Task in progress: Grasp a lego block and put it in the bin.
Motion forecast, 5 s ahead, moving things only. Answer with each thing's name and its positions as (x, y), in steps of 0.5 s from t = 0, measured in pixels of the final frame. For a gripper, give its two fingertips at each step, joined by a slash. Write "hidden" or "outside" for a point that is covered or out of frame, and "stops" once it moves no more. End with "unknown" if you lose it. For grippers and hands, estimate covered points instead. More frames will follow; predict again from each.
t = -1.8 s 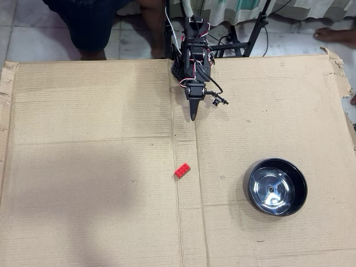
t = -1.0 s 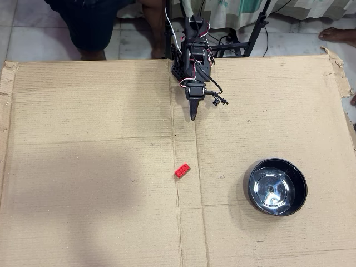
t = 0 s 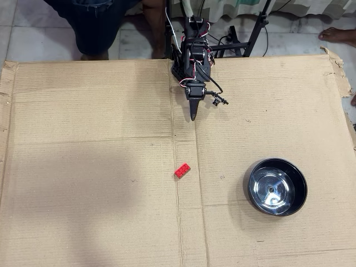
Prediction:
gripper: (192, 121)/(192, 121) (191, 121)/(191, 121) (194, 119)/(194, 119) (199, 120)/(199, 120) (199, 133)/(199, 133) (188, 150)/(176, 145) (180, 158)/(168, 152) (183, 169)/(171, 163) (190, 171)/(179, 166) (191, 178)/(179, 174) (189, 181)/(184, 179)

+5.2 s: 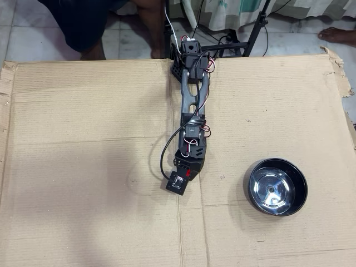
red lego block: (185, 175) (197, 164) (224, 166) (252, 174) (274, 178) (283, 181) (281, 182) (276, 180) stops
gripper: (189, 181)/(184, 179) (199, 169)/(194, 167) (227, 168)/(220, 168) (258, 179)/(251, 180) (281, 182)/(274, 184) (290, 185)/(283, 187) (289, 185)/(283, 188) (289, 186)/(277, 190) (265, 185)/(253, 189) (217, 168)/(205, 170) (191, 154)/(190, 154)

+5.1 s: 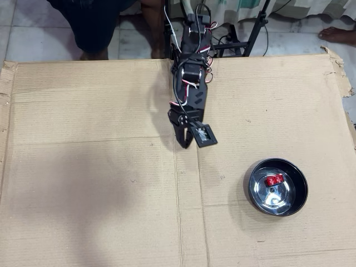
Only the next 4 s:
gripper: (185, 149)/(185, 149) (187, 136)/(187, 136) (209, 135)/(209, 135) (209, 128)/(209, 128) (208, 125)/(208, 125) (204, 123)/(204, 123) (202, 120)/(202, 120) stops

